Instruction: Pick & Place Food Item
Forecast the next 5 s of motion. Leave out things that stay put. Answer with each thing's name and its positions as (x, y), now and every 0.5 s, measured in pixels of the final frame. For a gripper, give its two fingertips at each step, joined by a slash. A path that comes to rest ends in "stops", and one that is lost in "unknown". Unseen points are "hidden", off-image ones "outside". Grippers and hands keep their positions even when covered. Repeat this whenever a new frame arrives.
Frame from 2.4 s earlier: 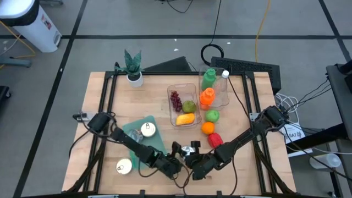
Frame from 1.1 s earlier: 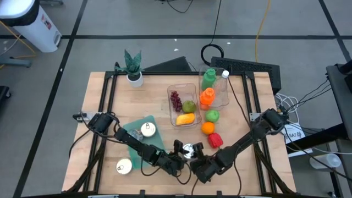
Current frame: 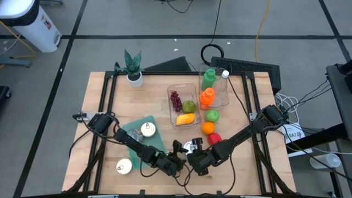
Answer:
silver can: (190, 148) (189, 149) (185, 149) (172, 146) (158, 144) (152, 144) (148, 144) stops
robot's left gripper: (186, 151)/(183, 160) (187, 146)/(184, 156) (186, 143)/(185, 148) (180, 142)/(179, 146) (160, 140)/(160, 146) (142, 140)/(142, 145) (140, 137)/(140, 142) (139, 137)/(138, 151) (141, 141)/(139, 156) (145, 160)/(144, 162) (141, 140)/(140, 142)
robot's right gripper: (191, 156)/(191, 156) (188, 156)/(188, 156) (184, 159)/(184, 158) (191, 163)/(191, 163) (195, 163)/(195, 163) (194, 160)/(194, 160) (193, 159)/(193, 159) (193, 159)/(193, 159) (194, 159)/(194, 159) (195, 154)/(195, 154) (207, 144)/(207, 144)

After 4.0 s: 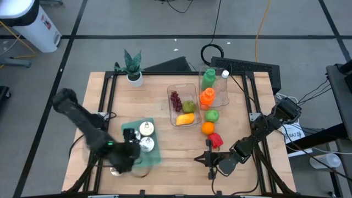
red bell pepper: (215, 140) (215, 140) (215, 140) (215, 140) (215, 140) (215, 140) (212, 136) (194, 123) (185, 95) (185, 91) (184, 95)
robot's left gripper: (141, 141)/(139, 156) (145, 160)/(144, 162) (141, 140)/(140, 142) (141, 137)/(140, 139) (140, 137)/(140, 139) (139, 141)/(138, 143) (139, 141)/(138, 143) (140, 139)/(139, 141) (141, 136)/(140, 138) stops
robot's right gripper: (194, 159)/(194, 159) (195, 154)/(195, 154) (207, 144)/(207, 144) (222, 139)/(223, 138) (216, 141)/(226, 133) (211, 144)/(220, 137) (211, 144)/(217, 137) (196, 157)/(197, 149) (182, 100)/(185, 89) (180, 93)/(184, 84) (180, 98)/(183, 89)

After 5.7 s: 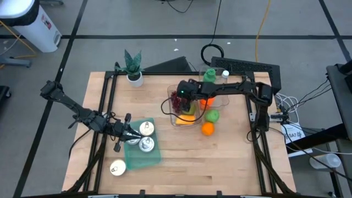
silver can: (147, 144) (147, 144) (147, 144) (147, 144) (147, 144) (147, 144) (147, 144) (147, 144) (147, 137) (148, 128) (148, 126)
green tray: (141, 143) (141, 143) (141, 143) (141, 143) (141, 143) (141, 143) (141, 143) (141, 143) (142, 135) (143, 127) (143, 125)
cream-topped can: (147, 129) (147, 129) (147, 129) (147, 129) (147, 129) (147, 129) (147, 129) (147, 129) (147, 122) (147, 114) (148, 111)
silver can: (133, 137) (133, 137) (133, 137) (133, 137) (133, 137) (133, 137) (133, 137) (133, 137) (134, 130) (135, 123) (135, 120)
robot's left gripper: (141, 136)/(140, 138) (141, 136)/(140, 138) (141, 135)/(141, 137) (141, 142)/(140, 144) (143, 167)/(142, 169) (143, 166)/(143, 173) (142, 159)/(143, 169) (140, 159)/(140, 169) (143, 152)/(143, 156) (145, 142)/(144, 145) (143, 139)/(143, 146)
robot's right gripper: (180, 101)/(184, 90) (178, 95)/(183, 84) (196, 109)/(196, 109) (197, 148)/(197, 148) (195, 147)/(195, 147) (196, 149)/(196, 149) (196, 149)/(196, 149) (194, 146)/(194, 146) stops

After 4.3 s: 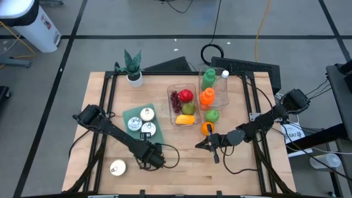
cream-topped can: (118, 167) hidden hidden (118, 167) (119, 166) (126, 164) (138, 163) (150, 167) (154, 169) (156, 169) (161, 170)
silver can: (135, 124) (135, 121) (135, 118) stops
robot's left gripper: (145, 147)/(145, 149) (143, 138)/(143, 142) (139, 145)/(139, 154) (107, 170)/(107, 172) (105, 166)/(106, 168) (112, 165)/(112, 167) (129, 159)/(129, 161) (144, 158)/(144, 160) (150, 152)/(150, 154) (139, 164)/(138, 166) (144, 168)/(143, 170)

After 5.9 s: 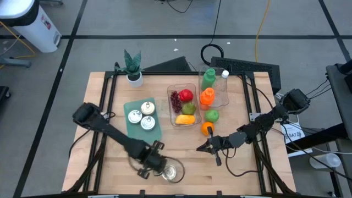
cream-topped can: (169, 172) (169, 172) (181, 164) (186, 160) (186, 160) (186, 160) (186, 160) (186, 160) (184, 159) (183, 159) (182, 158)
robot's left gripper: (158, 161)/(157, 163) (158, 181)/(157, 183) (174, 169)/(173, 171) (168, 163)/(167, 165) (151, 156)/(151, 158) (152, 150)/(152, 152) (152, 150)/(152, 152) (152, 150)/(152, 152) (152, 152)/(151, 154) (161, 160)/(160, 162) (174, 166)/(171, 170)
robot's right gripper: (196, 150)/(196, 149) (196, 149)/(196, 149) (196, 149)/(196, 149) (197, 153)/(197, 153) (198, 156)/(198, 156) (189, 163)/(189, 161) (189, 171)/(187, 164) (188, 170)/(186, 166) (188, 165)/(188, 163) (189, 163)/(189, 163) (187, 165)/(187, 165)

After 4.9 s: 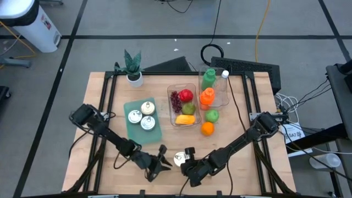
cream-topped can: (181, 159) (185, 157) (185, 157) (181, 157) (180, 155) (191, 150) (192, 150) (190, 149) (189, 150) (188, 153) (188, 156)
robot's left gripper: (172, 166)/(171, 169) (176, 159)/(172, 170) (178, 154)/(174, 166) (177, 154)/(173, 167) (183, 150)/(181, 161) (185, 144)/(184, 156) (185, 147)/(184, 160) (185, 145)/(185, 160) (186, 142)/(186, 157) (187, 146)/(187, 160) (190, 147)/(188, 162)
robot's right gripper: (187, 165)/(187, 165) (186, 164)/(186, 164) (184, 165)/(184, 165) (180, 164)/(180, 164) (177, 161)/(177, 161) (179, 162)/(179, 162) (204, 155)/(204, 155) (201, 149)/(201, 149) (193, 148)/(193, 148) (192, 151)/(192, 151) (192, 154)/(192, 154)

